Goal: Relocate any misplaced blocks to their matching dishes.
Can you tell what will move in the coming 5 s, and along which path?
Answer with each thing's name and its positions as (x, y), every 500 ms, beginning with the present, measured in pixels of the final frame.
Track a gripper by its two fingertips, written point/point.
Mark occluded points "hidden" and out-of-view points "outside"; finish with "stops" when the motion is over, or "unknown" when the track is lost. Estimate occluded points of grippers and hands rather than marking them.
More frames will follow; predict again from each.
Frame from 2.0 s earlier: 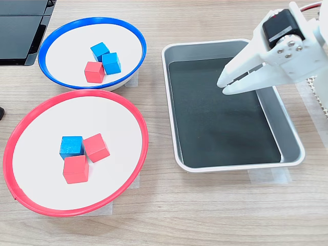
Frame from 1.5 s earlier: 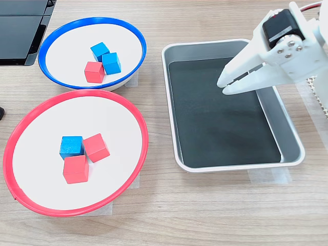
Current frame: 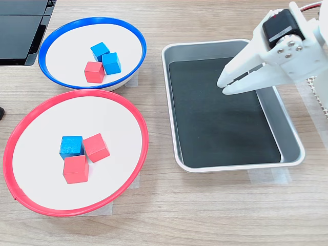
red cube: (94, 72) (94, 72) (94, 72) (94, 72) (94, 72) (94, 72) (94, 72) (95, 70) (90, 82) (85, 97) (91, 123)
white robot gripper: (219, 86)/(224, 92) (179, 77)/(186, 83) (139, 68)/(148, 73) (105, 61)/(117, 66) (93, 63)/(114, 71) (81, 65)/(111, 75) (78, 67)/(107, 77) (82, 65)/(105, 74) (76, 78)/(104, 83) (66, 95)/(102, 94) (72, 123)/(108, 121)

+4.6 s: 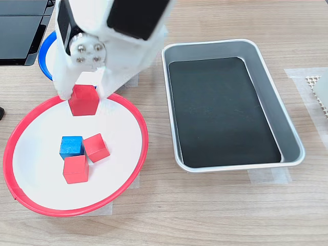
red cube: (84, 100) (93, 129) (103, 158) (104, 162) (102, 161) (102, 161) (103, 161) (103, 163) (103, 167) (102, 170) (102, 170)
blue cube: (72, 148) (71, 147) (69, 146) (69, 146) (69, 146) (69, 146) (69, 146) (69, 146) (70, 146) (73, 147) (80, 145)
red cube: (96, 148) hidden hidden hidden (91, 145) (91, 145) (91, 145) (91, 147) (92, 150) (95, 152) (105, 150)
white robot gripper: (65, 98)/(102, 96) (74, 129)/(109, 127) (84, 160)/(117, 157) (70, 152)/(112, 146) (50, 129)/(101, 121) (43, 113)/(88, 109) (38, 131)/(82, 126) (42, 145)/(82, 137) (49, 149)/(84, 140) (57, 151)/(87, 141) (64, 148)/(94, 139)

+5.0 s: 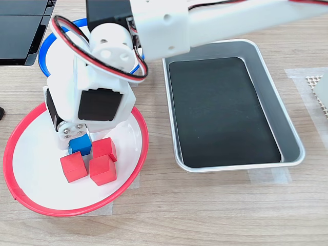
blue cube: (80, 145) (65, 112) (72, 58) (84, 49) (92, 67) (91, 73) stops
white robot gripper: (64, 148)/(94, 139) (45, 115)/(82, 111) (55, 59)/(87, 61) (69, 50)/(96, 52) (79, 68)/(104, 68) (86, 70)/(112, 72) (126, 61)/(141, 66) (166, 55)/(172, 62) (197, 71)/(201, 80) (210, 89)/(214, 96) (211, 90)/(216, 98)

